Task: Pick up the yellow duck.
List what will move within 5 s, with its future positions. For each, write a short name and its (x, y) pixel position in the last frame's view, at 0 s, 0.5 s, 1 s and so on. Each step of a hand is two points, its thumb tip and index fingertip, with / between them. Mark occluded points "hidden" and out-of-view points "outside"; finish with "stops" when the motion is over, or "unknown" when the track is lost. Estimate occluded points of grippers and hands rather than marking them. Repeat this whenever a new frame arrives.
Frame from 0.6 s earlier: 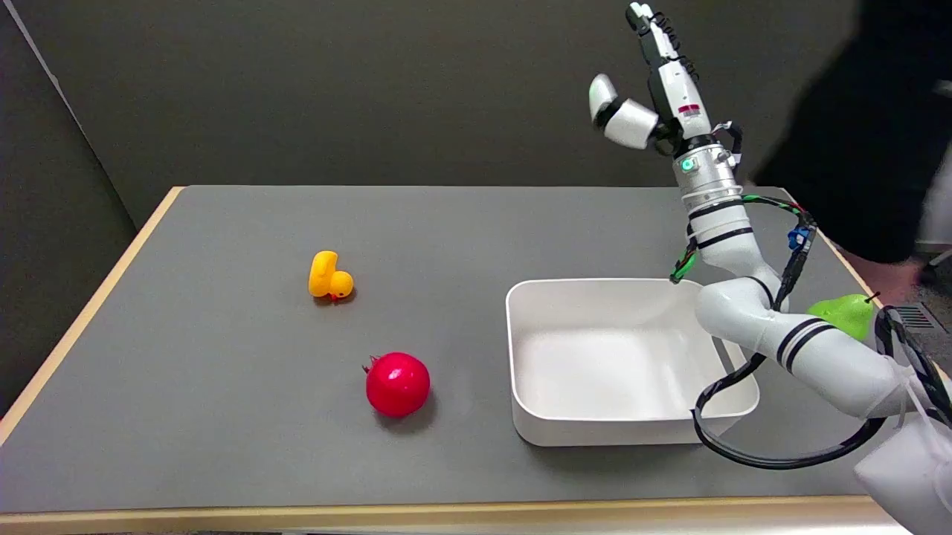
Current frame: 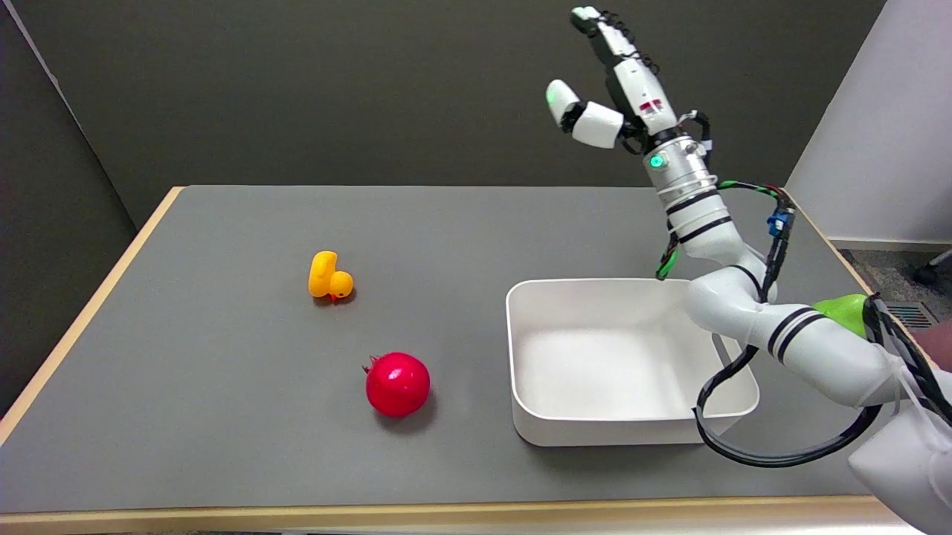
robot hand: (555, 82)/(574, 13) (447, 133)/(453, 59) (339, 185)/(332, 104) (271, 228)/(254, 147) (300, 262)/(278, 188) (327, 291)/(310, 227) (339, 307)/(317, 244) (325, 299)/(308, 235) (319, 297)/(302, 233) (315, 307)/(293, 245) (300, 319)/(277, 259)

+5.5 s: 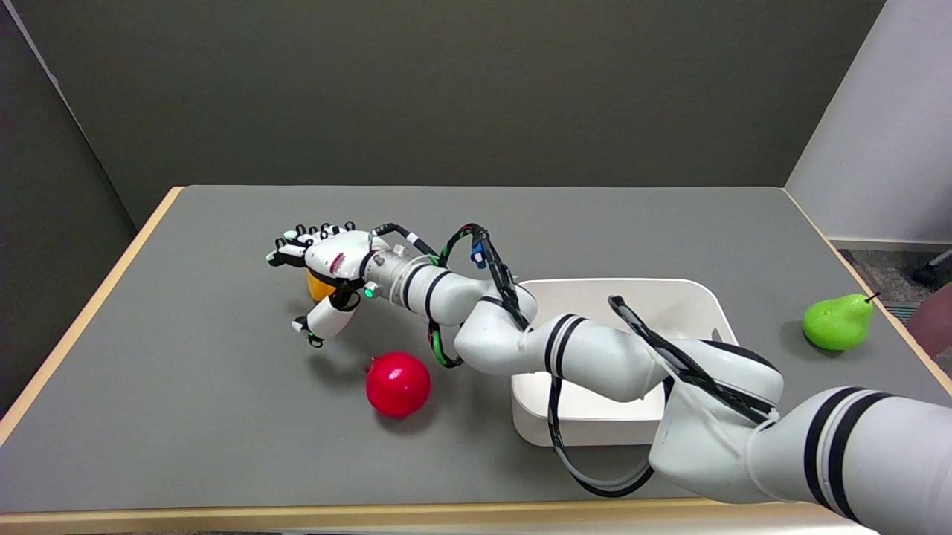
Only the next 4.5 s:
yellow rubber duck: (326, 279) (336, 279) (340, 279) (342, 278) (342, 278) (342, 278) (342, 282) (339, 289) (337, 284) (336, 262)
robot hand: (293, 324)/(268, 260) (309, 319)/(281, 255) (335, 303)/(308, 240) (357, 291)/(331, 228) (354, 302)/(326, 238) (353, 309)/(323, 247) (356, 310)/(327, 255) (348, 310)/(331, 267) (343, 307)/(333, 263) (341, 285)/(333, 239)

